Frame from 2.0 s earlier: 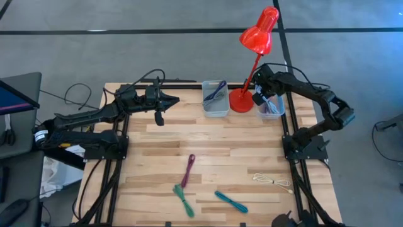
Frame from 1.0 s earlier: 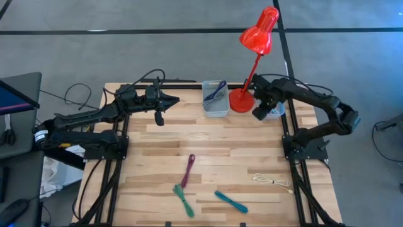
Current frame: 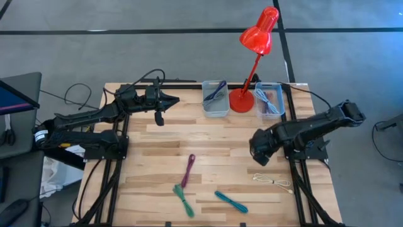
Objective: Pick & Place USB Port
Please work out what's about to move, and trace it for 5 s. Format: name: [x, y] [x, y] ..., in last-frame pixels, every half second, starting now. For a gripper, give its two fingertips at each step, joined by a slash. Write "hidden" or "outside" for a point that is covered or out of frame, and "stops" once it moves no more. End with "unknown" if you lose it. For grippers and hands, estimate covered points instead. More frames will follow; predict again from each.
cream coiled cable: [273, 182] [273, 182] [273, 182] [273, 182] [273, 182] [273, 182] [273, 182] [272, 180] [266, 176] [262, 162] [258, 141]
robot's left gripper: [179, 98]/[179, 100] [174, 101]/[174, 101] [169, 107]/[169, 107] [164, 106]/[164, 106] stops
robot's right gripper: [266, 150]/[267, 148] [266, 159]/[270, 154] [268, 166]/[273, 161] [271, 168]/[276, 162] [271, 166]/[276, 161] [266, 180]/[269, 175] [268, 184]/[272, 180] [271, 181]/[272, 180] [267, 180]/[267, 180] [263, 161]/[263, 161] [253, 139]/[253, 139]

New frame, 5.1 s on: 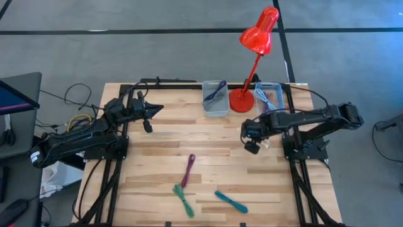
cream coiled cable: [258, 137] [258, 123] [264, 110] [269, 98] stops
robot's right gripper: [253, 136]/[253, 136] [254, 122]/[254, 122] [262, 107]/[262, 107] [270, 93]/[270, 93] [268, 95]/[268, 95] [268, 97]/[268, 97] [268, 96]/[271, 94] [259, 99]/[262, 97] [244, 126]/[245, 123] [233, 148]/[234, 145] [233, 173]/[234, 170]

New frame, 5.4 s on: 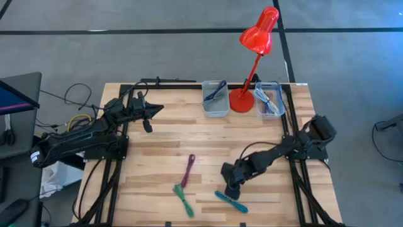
teal coiled cable: [231, 202] [231, 202] [231, 202] [232, 201] [232, 201] [232, 194] [230, 176] [224, 144] [216, 110] [215, 93] [215, 96]
robot's right gripper: [229, 189]/[231, 183] [228, 201]/[230, 193] [229, 202]/[231, 194] [230, 203]/[232, 195] [232, 203]/[234, 197] [230, 198]/[230, 198] [226, 174]/[226, 174] [221, 144]/[221, 144] [214, 110]/[214, 110] [211, 94]/[211, 94] [212, 96]/[213, 94]

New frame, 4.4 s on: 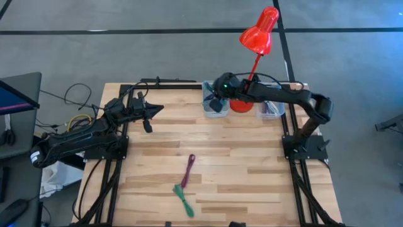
robot's left gripper: [164, 106]/[164, 107] [164, 106]/[164, 107] [165, 109]/[165, 110] [173, 123]/[173, 126] [178, 134]/[178, 139] [180, 127]/[180, 132] [180, 129]/[181, 134] [183, 135]/[184, 139] [182, 150]/[184, 153] [189, 153]/[191, 157] [187, 159]/[189, 162]
robot's right gripper: [212, 93]/[212, 93] [212, 97]/[212, 96] [212, 92]/[216, 85] [229, 92]/[233, 85] [250, 99]/[254, 93] [260, 109]/[263, 104] [265, 110]/[267, 105] stops

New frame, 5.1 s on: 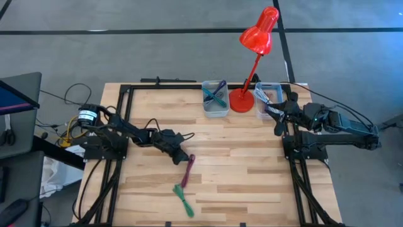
robot's left gripper: [187, 158]/[189, 161] [187, 157]/[189, 160] [186, 157]/[188, 160] [191, 159]/[192, 162] [194, 161]/[194, 161] [194, 155]/[194, 155] [200, 158]/[201, 159] [201, 159]/[202, 160] [205, 158]/[206, 159] [204, 158]/[204, 158] [202, 165]/[202, 165]

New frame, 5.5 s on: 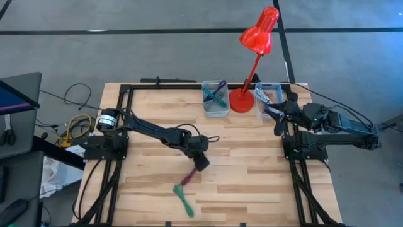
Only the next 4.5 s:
magenta coiled cable: [193, 171] [193, 170] [194, 171] [196, 164] [204, 137] [212, 101] [213, 91] stops
robot's left gripper: [202, 158]/[203, 159] [200, 158]/[203, 163] [199, 162]/[203, 168] [202, 165]/[203, 166] [212, 126]/[212, 127] [218, 92]/[219, 92] [214, 83]/[214, 84] [215, 81]/[215, 82] [212, 81]/[215, 83] [214, 90]/[216, 92]

